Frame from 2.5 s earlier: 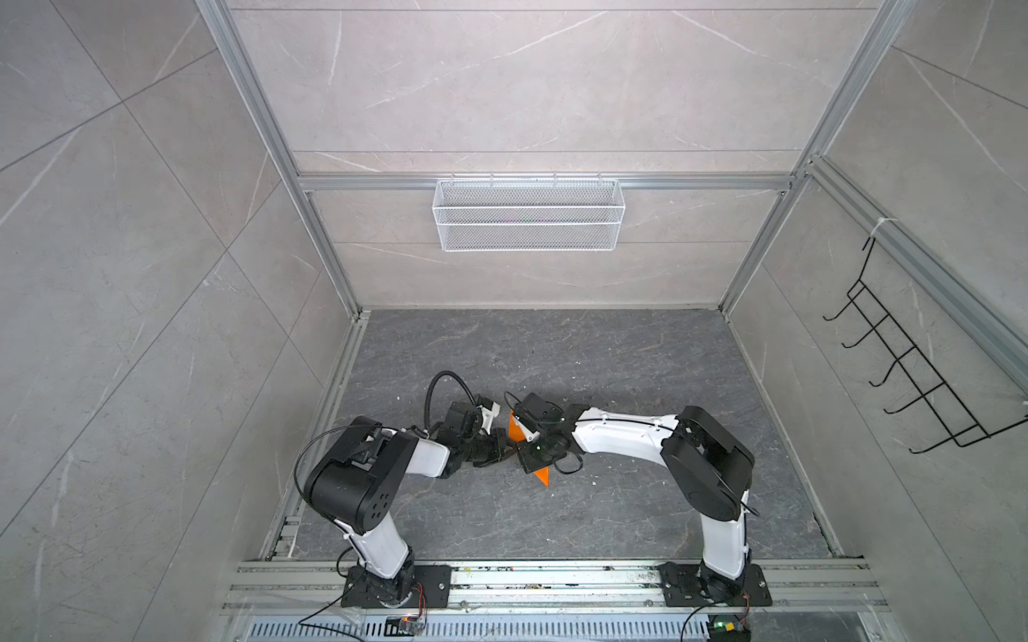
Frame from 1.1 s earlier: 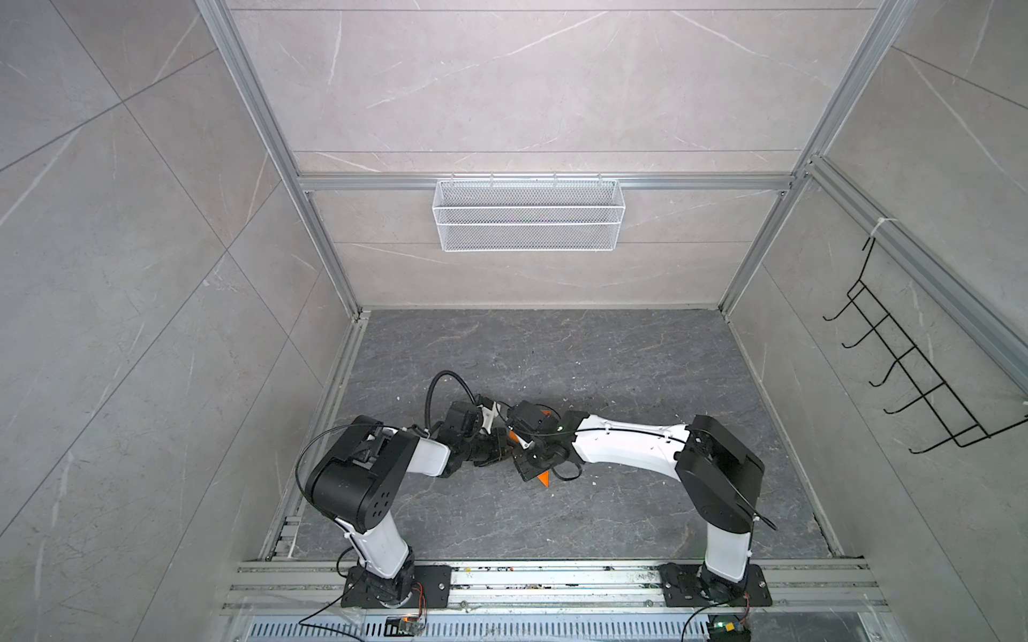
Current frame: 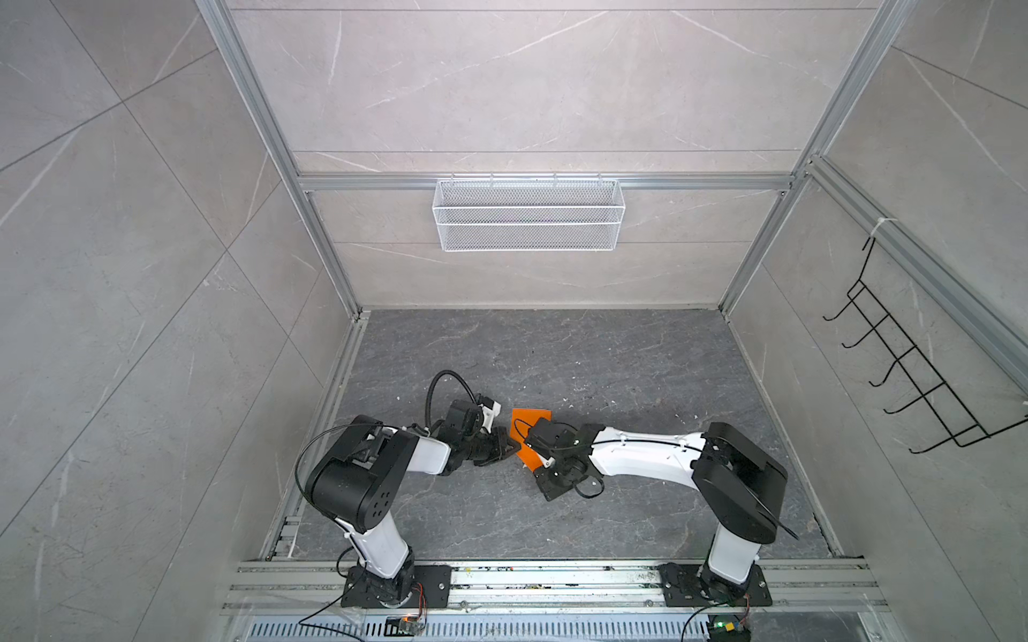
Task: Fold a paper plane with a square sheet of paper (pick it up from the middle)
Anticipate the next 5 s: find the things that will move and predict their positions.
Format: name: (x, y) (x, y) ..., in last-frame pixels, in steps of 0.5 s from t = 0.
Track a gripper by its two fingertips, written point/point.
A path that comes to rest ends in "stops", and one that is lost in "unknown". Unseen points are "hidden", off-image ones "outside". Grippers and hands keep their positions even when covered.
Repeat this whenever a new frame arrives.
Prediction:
left gripper: (520, 445)/(519, 449) (520, 445)/(519, 449) (520, 445)/(519, 449) (525, 447)/(523, 451) (523, 451)/(520, 455) (510, 441)/(508, 447) (495, 428)/(492, 435) (506, 426)/(500, 435) (512, 430)/(501, 443) stops
right gripper: (540, 485)/(548, 493) (532, 473)/(538, 481) (530, 473)/(537, 481) (530, 473)/(537, 481) (530, 473)/(537, 481) (530, 470)/(537, 478) (532, 457)/(538, 465) (535, 432)/(538, 439) (537, 439)/(540, 445) stops

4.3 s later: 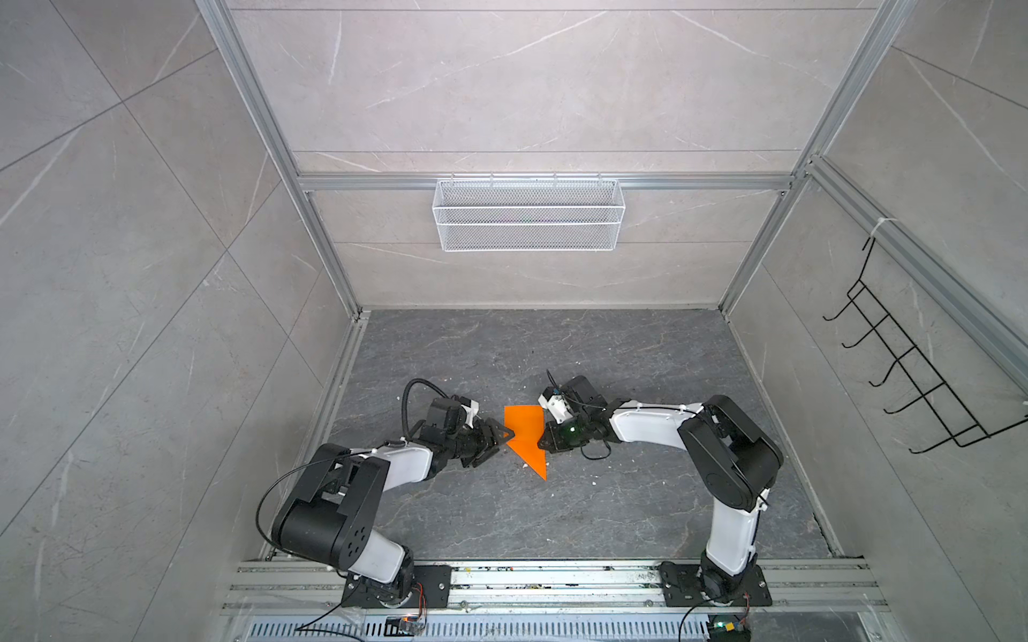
left gripper: (516, 432)/(501, 448) (519, 432)/(508, 446) (519, 432)/(509, 445) (519, 432)/(510, 443) (519, 434)/(513, 443) (522, 427)/(516, 437) (527, 422)/(520, 435) (528, 423)/(520, 436) (523, 421)/(515, 434) (514, 418)/(506, 429) (510, 419)/(502, 430)

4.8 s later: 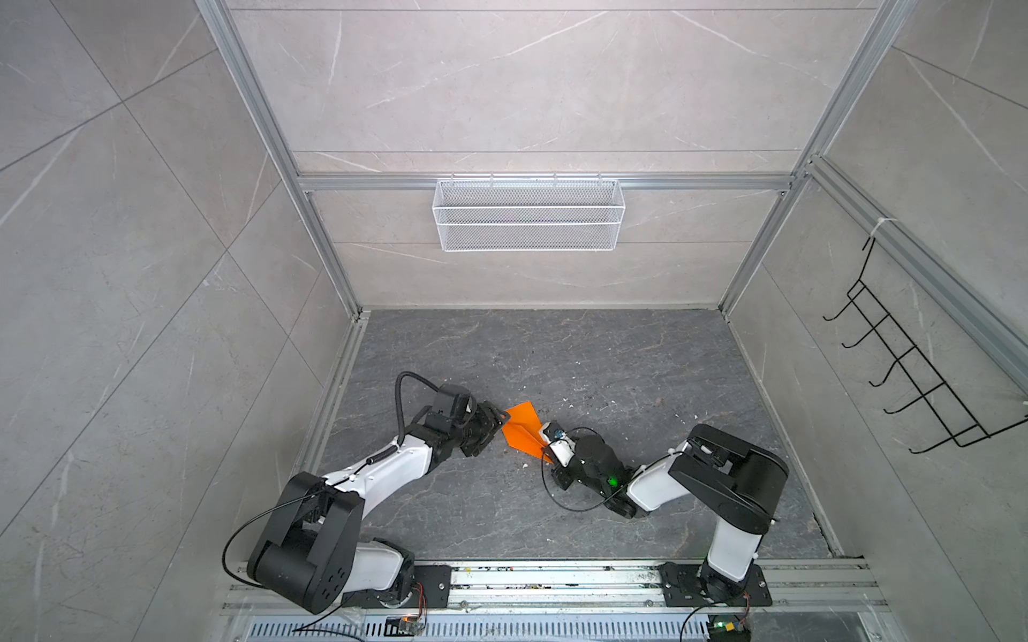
left gripper: (509, 416)/(501, 427) (512, 423)/(503, 434) (515, 431)/(506, 442) (518, 437)/(508, 448) (521, 437)/(510, 448) (521, 440)/(510, 450) (519, 444)/(509, 453) (518, 443)/(508, 452) (522, 437)/(511, 448) (532, 428)/(517, 443) (535, 426)/(519, 441)

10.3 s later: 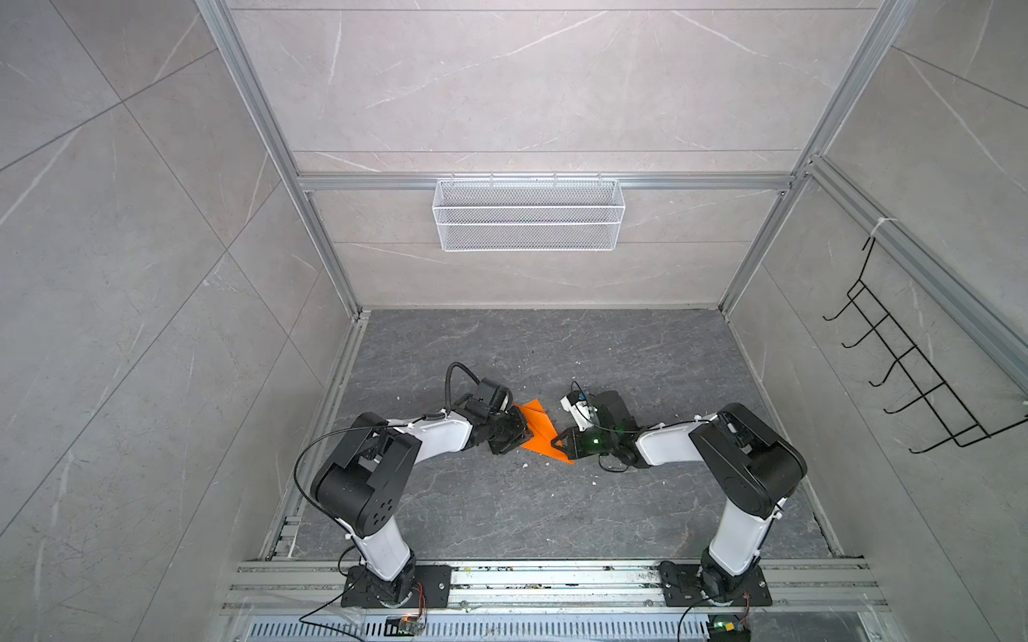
orange paper sheet: (540, 432) (541, 433) (544, 432) (546, 432) (545, 432) (527, 441) stops

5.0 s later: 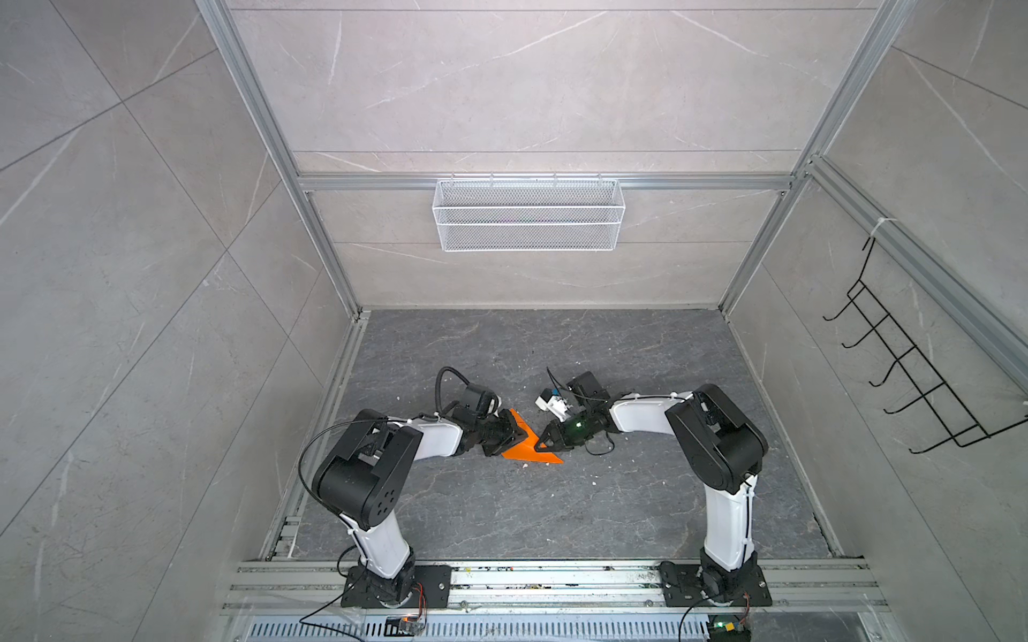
right gripper: (535, 446)/(538, 451) (535, 446)/(538, 451) (538, 445)/(541, 449) (545, 448)/(548, 453) (547, 452)/(550, 457) (551, 456)/(554, 461) (553, 454)/(556, 459) (551, 456)/(554, 461) (551, 461)/(554, 466) stops

